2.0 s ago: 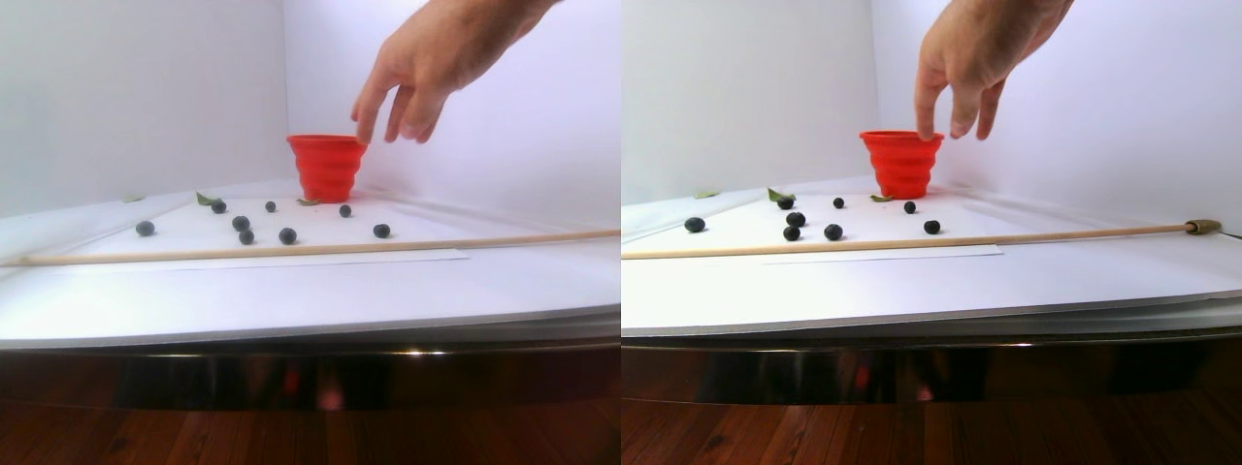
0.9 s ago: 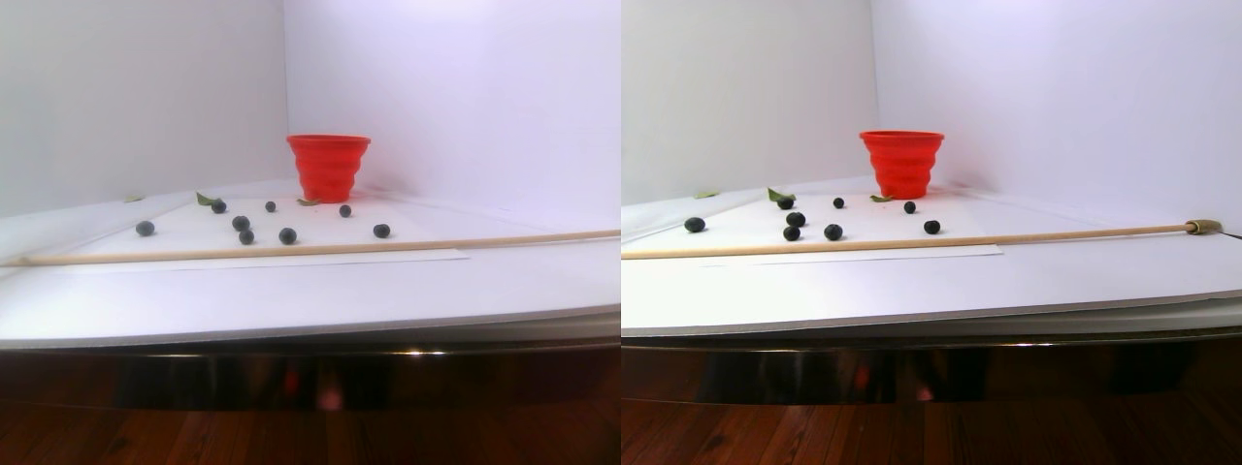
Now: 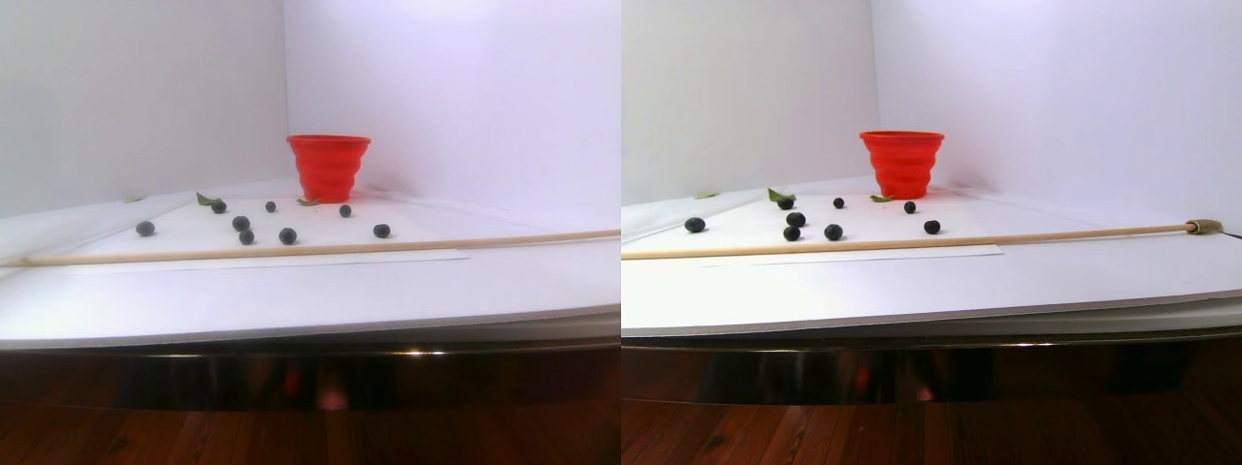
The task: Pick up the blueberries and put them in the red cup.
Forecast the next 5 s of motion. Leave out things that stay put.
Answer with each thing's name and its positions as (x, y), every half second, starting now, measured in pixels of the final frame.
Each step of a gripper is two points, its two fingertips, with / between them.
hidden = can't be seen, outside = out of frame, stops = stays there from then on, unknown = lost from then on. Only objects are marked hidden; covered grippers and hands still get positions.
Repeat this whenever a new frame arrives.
black gripper with pink fingertips: outside outside outside outside outside outside outside outside (286, 48)/(332, 47) (282, 94)/(324, 94) (283, 130)/(326, 128)

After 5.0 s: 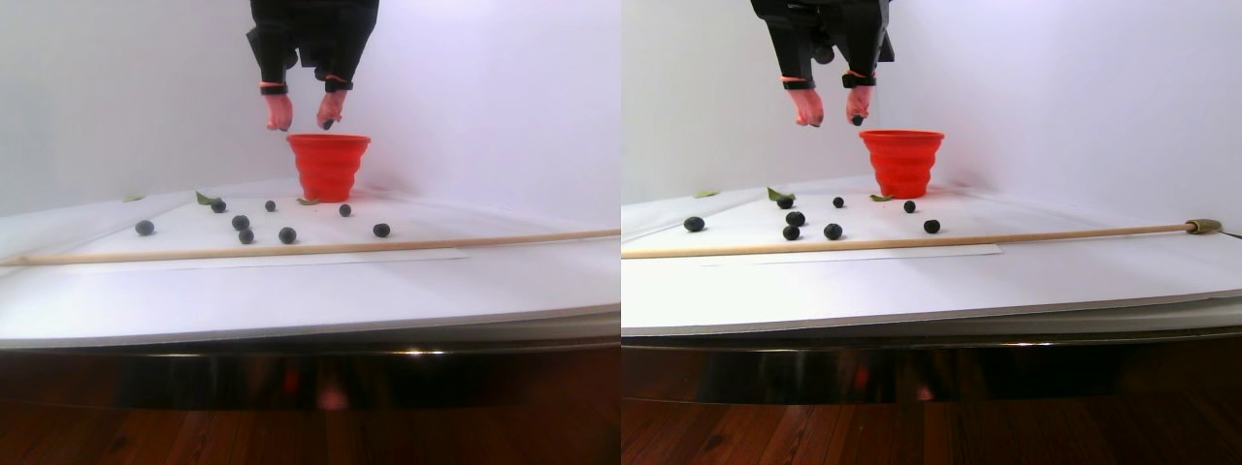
blueberry: (287, 236) (287, 236) (287, 236) (287, 236) (287, 236) (287, 236) (287, 236) (287, 236) (287, 236) (302, 217) (314, 185)
black gripper with pink fingertips: (283, 130)/(326, 128) (283, 162)/(328, 162) (278, 186)/(323, 185) (276, 204)/(318, 202) (267, 215)/(308, 213) (265, 224)/(307, 222) (268, 232)/(307, 231) (270, 240)/(305, 238) (274, 240)/(301, 238) (290, 221)/(315, 217) (301, 188)/(326, 184)

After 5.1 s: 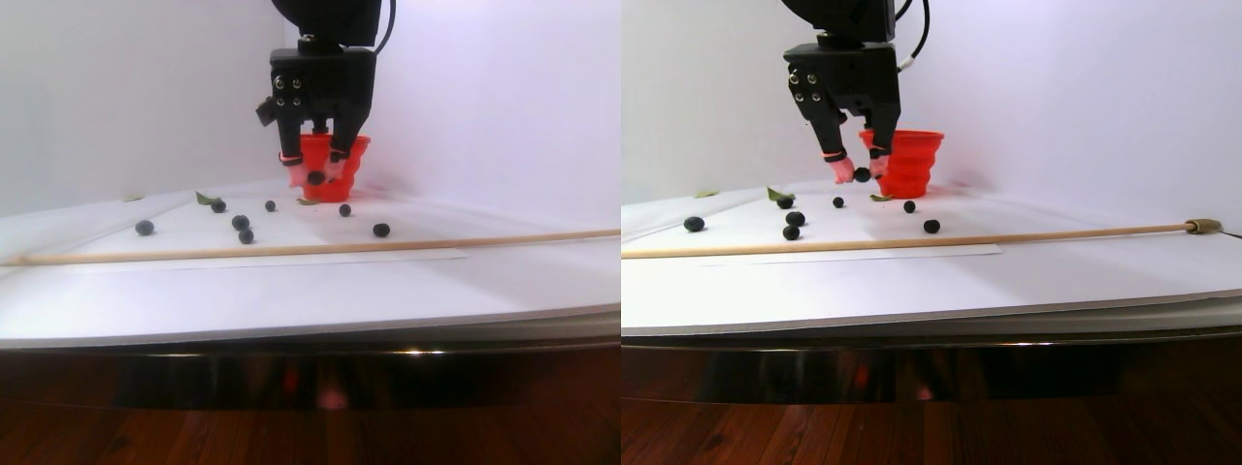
blueberry: (316, 178) (325, 152) (330, 140) (332, 120) (334, 120) (334, 114) (334, 116) (336, 116) hidden hidden hidden
black gripper with pink fingertips: (303, 180)/(328, 176) (314, 153)/(337, 152) (319, 142)/(342, 140) (321, 122)/(344, 120) (322, 122)/(345, 120) (324, 116)/(345, 114) (324, 118)/(346, 116) (326, 119)/(348, 117) (324, 122)/(350, 120) (326, 121)/(352, 118) (330, 114)/(357, 110)

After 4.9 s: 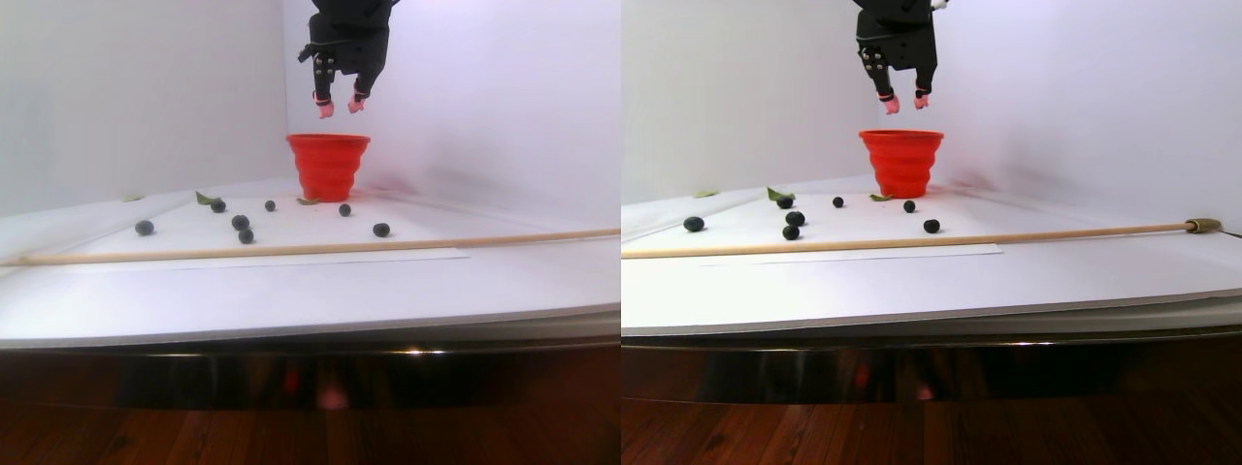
black gripper with pink fingertips: (328, 114)/(355, 110) (336, 112)/(363, 108) (336, 114)/(366, 110) (340, 122)/(371, 118) (340, 132)/(371, 128) (343, 152)/(374, 149) (342, 169)/(373, 165) (341, 182)/(372, 178) (338, 189)/(370, 186) (336, 196)/(369, 192) (330, 205)/(363, 203)

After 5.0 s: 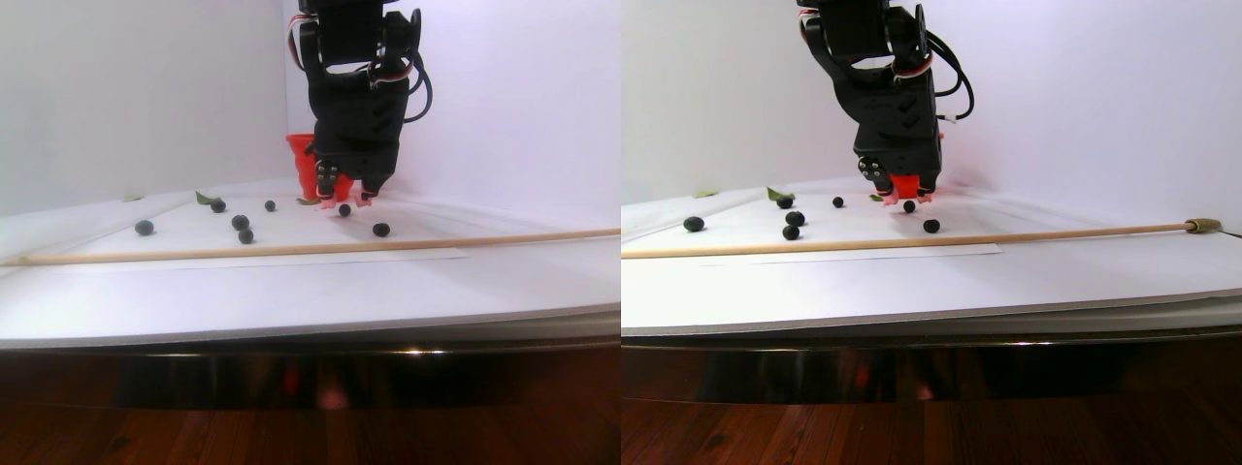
blueberry: (345, 211) (345, 211) (345, 211) (345, 211) (345, 211) (345, 211) (347, 211) (347, 207) (346, 193) (341, 173) (333, 154)
black gripper with pink fingertips: (330, 205)/(363, 203) (328, 205)/(361, 203) (328, 210)/(361, 208) (329, 212)/(361, 209) (330, 213)/(359, 211) (332, 213)/(356, 211) (335, 213)/(358, 211) (336, 208)/(359, 207) (334, 195)/(357, 193) (329, 175)/(352, 173) (322, 156)/(344, 154)

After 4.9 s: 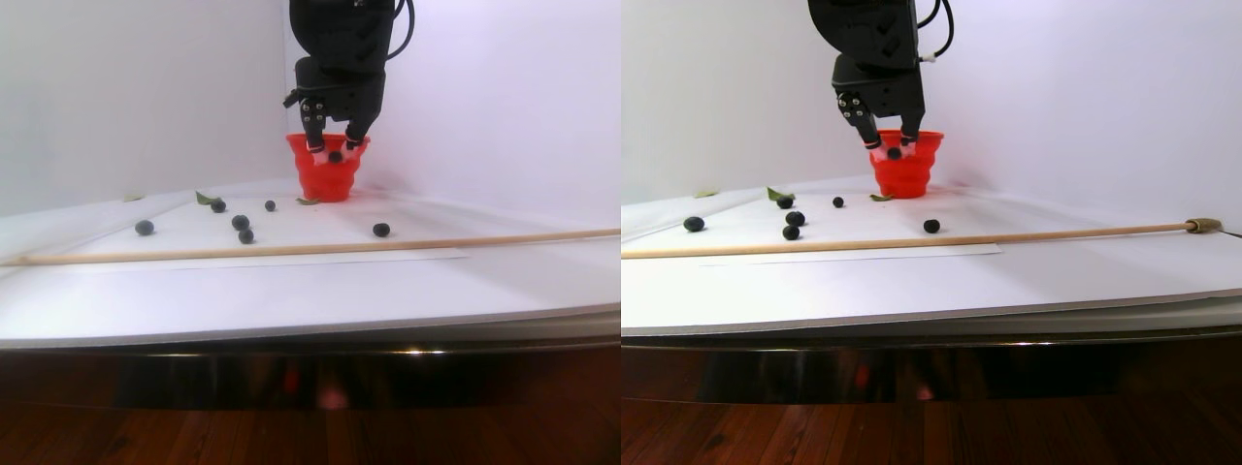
blueberry: (334, 157) (329, 142) (330, 126) (331, 110) (336, 116) hidden hidden hidden hidden hidden hidden
black gripper with pink fingertips: (322, 159)/(345, 157) (319, 144)/(341, 142) (318, 128)/(341, 126) (321, 112)/(343, 110) (326, 118)/(347, 116) (322, 122)/(345, 118) (316, 127)/(341, 123) (302, 120)/(328, 116) (284, 126)/(313, 122) (274, 139)/(303, 135) (267, 150)/(296, 146)

